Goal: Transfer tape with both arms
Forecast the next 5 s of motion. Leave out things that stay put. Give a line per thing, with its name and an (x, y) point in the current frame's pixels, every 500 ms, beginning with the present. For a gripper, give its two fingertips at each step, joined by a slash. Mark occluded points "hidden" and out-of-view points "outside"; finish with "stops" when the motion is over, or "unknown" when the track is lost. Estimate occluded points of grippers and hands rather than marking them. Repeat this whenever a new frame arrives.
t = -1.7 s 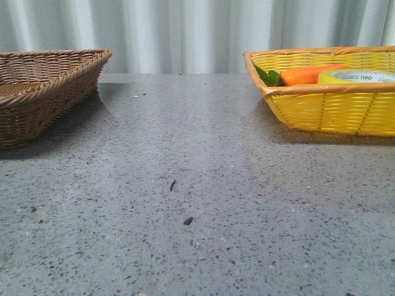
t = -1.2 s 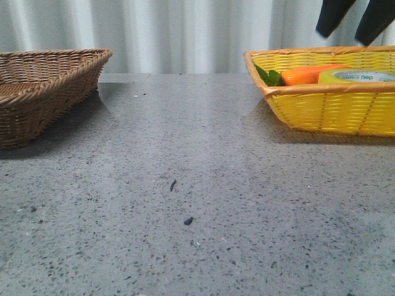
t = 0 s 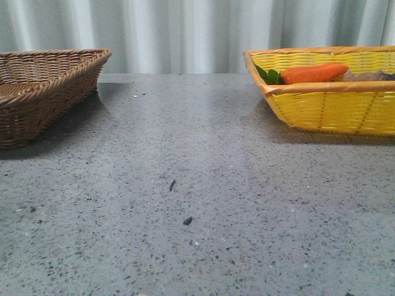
yellow tape roll: hidden (189, 79) (169, 110) (171, 127) (172, 130) (172, 130) (170, 131) (151, 43) (8, 1) (2, 61) (1, 86)
left gripper: outside outside outside outside outside (122, 83)/(164, 80) (137, 114)/(157, 114) (142, 47)/(157, 43) outside outside outside

